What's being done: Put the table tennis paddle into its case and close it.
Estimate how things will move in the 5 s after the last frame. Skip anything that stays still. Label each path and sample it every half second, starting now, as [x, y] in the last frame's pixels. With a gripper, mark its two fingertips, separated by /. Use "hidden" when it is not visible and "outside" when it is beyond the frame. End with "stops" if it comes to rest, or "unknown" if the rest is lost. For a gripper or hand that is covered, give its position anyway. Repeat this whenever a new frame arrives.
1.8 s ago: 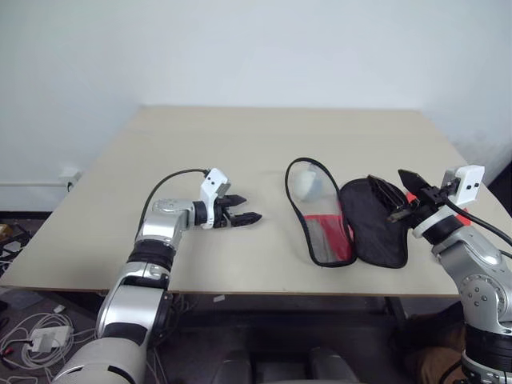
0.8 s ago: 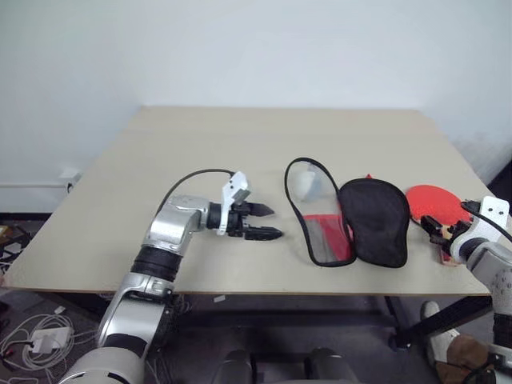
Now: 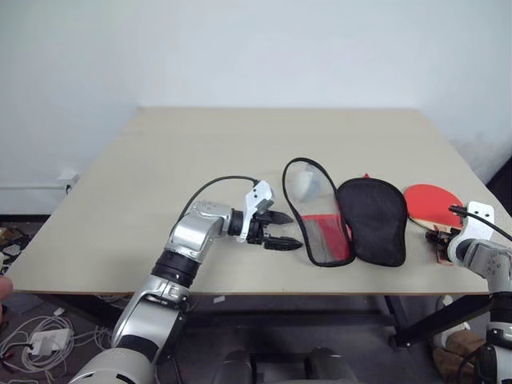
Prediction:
red table tennis paddle: [438, 217] [422, 175] [390, 182] [373, 207] [374, 214] stops
red and black paddle case: [346, 216] [344, 215] [344, 215] [346, 215] [346, 215] [350, 215] [368, 216] [376, 219] stops
left gripper: [304, 245]/[294, 221] [305, 241]/[294, 217] [305, 239]/[295, 215] [306, 238]/[296, 215] [305, 238]/[296, 215] [321, 232]/[308, 210] [363, 218]/[345, 199] [372, 221]/[354, 209] [360, 231]/[346, 225] [365, 233]/[347, 232] [370, 235]/[348, 240]
right gripper: [428, 234]/[448, 231] [414, 198]/[431, 195] [382, 205]/[398, 202] [365, 226]/[382, 224] [359, 227]/[384, 226] [384, 175]/[424, 170] [416, 146]/[460, 147] [431, 155]/[471, 156] [437, 168]/[475, 161] [438, 174]/[476, 169] [440, 181]/[478, 176]

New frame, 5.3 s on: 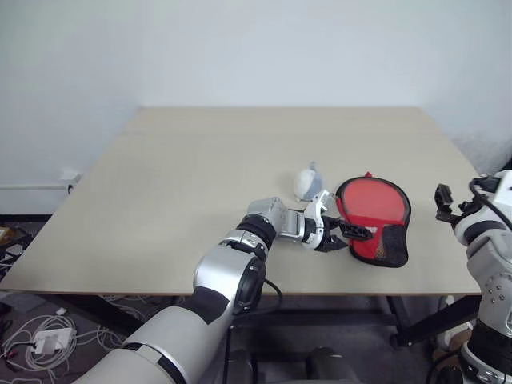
left gripper: [373, 236]/[349, 245] [364, 239]/[351, 243] [347, 238]/[342, 237] [308, 222]/[299, 218] [288, 236]/[282, 225] [285, 240]/[280, 222] [288, 237]/[283, 217] [291, 234]/[286, 213] [290, 234]/[284, 214] stops
right gripper: [441, 185]/[478, 181] [455, 190]/[494, 184] [447, 190]/[484, 185] [401, 196]/[434, 189] [358, 212]/[388, 203] [337, 225]/[365, 214] [333, 226]/[361, 213] [329, 227]/[357, 213] [323, 237]/[344, 218] [326, 240]/[342, 220] [346, 239]/[350, 228]

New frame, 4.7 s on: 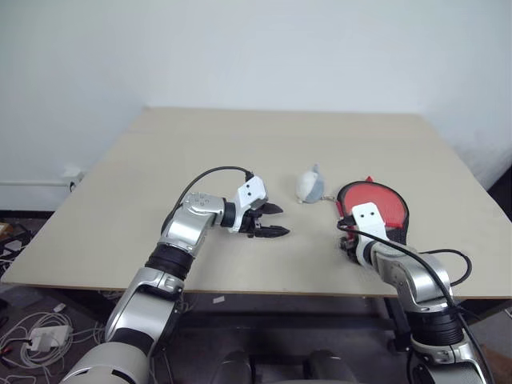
red table tennis paddle: [374, 218] [374, 219] [351, 224] [328, 233] [314, 243] stops
red and black paddle case: [373, 223] [374, 224] [352, 229] [330, 239] [315, 250] [314, 252] stops
blue and white plush keychain: [310, 186] [310, 186] [300, 185] [282, 193] [264, 205] [261, 205] [259, 204] [262, 205] [266, 207] [270, 203] [277, 190]
left gripper: [290, 231]/[284, 210] [290, 230]/[283, 210] [288, 220]/[281, 201] [287, 214]/[280, 196] [287, 214]/[280, 196] [282, 204]/[273, 186] [269, 191]/[256, 179] [265, 200]/[251, 192] [275, 207]/[262, 201] [280, 204]/[270, 203] [284, 190]/[278, 197]
right gripper: [341, 239]/[347, 227] [350, 239]/[352, 229] [332, 244]/[339, 235] [313, 256]/[324, 247] [299, 271]/[310, 261] [297, 245]/[313, 234] [296, 211]/[317, 199] [289, 223]/[309, 210] [295, 224]/[310, 214] [297, 225]/[311, 214] [297, 229]/[311, 217]

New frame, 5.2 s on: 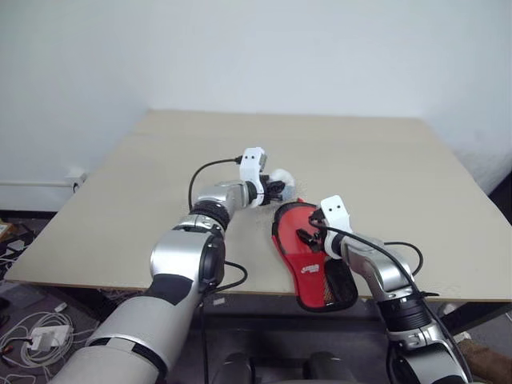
blue and white plush keychain: [280, 185] [300, 181] [315, 189] [319, 202] [312, 200] [312, 200] [310, 198] [310, 194] [328, 191] [370, 205] [394, 247]
left gripper: [286, 185]/[281, 195] [306, 182]/[295, 181] [322, 195]/[311, 184] [331, 213]/[319, 195] [317, 216]/[307, 198] [308, 247]/[304, 225] [317, 259]/[310, 235] [312, 258]/[305, 234] [313, 256]/[305, 232] [318, 254]/[308, 231] [320, 255]/[310, 233]
right gripper: [297, 230]/[310, 218] [297, 232]/[311, 219] [304, 231]/[317, 220] [312, 231]/[326, 221] [328, 233]/[354, 220] [327, 207]/[353, 200] [311, 201]/[329, 197] [312, 204]/[319, 201] [330, 202]/[337, 198] [372, 220]/[377, 215] [406, 267]/[413, 260]

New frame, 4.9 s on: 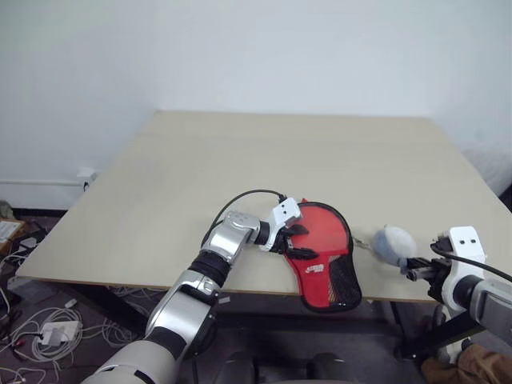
blue and white plush keychain: [394, 246] [394, 247] [394, 248] [389, 244] [387, 246] [395, 276] [395, 313] [387, 343] [364, 351] [357, 347] [350, 344]
left gripper: [319, 254]/[310, 232] [322, 258]/[314, 235] [325, 262]/[318, 238] [324, 262]/[316, 238] [323, 262]/[315, 238] [324, 262]/[316, 238] [324, 262]/[315, 238] [323, 262]/[314, 238] [322, 262]/[314, 238] [315, 255]/[306, 235] [303, 253]/[294, 234]
right gripper: [402, 268]/[407, 260] [420, 265]/[437, 258] [437, 262]/[466, 255] [401, 241]/[417, 238] [384, 239]/[397, 238] [393, 270]/[408, 266] [391, 311]/[406, 305] [384, 344]/[400, 334] [368, 353]/[394, 343] [374, 233]/[400, 225] [359, 210]/[379, 207]

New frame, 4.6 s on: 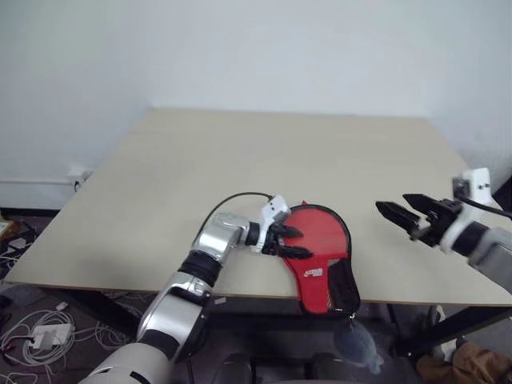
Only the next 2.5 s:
red table tennis paddle: [318, 250] [315, 249] [313, 248] [314, 236] [321, 218] [328, 199]
red and black paddle case: [318, 258] [317, 257] [315, 255] [316, 243] [321, 224] [327, 204]
blue and white plush keychain: [357, 346] [348, 343] [340, 341] [341, 311] [333, 286] [326, 260]
left gripper: [314, 254]/[304, 234] [301, 253]/[291, 234] [287, 251]/[279, 234] [286, 252]/[277, 237] [287, 257]/[277, 241] [287, 262]/[278, 246]
right gripper: [376, 203]/[402, 195] [355, 212]/[373, 209] [334, 221]/[343, 224] [337, 215]/[342, 219] [345, 204]/[350, 210] [354, 194]/[358, 200]

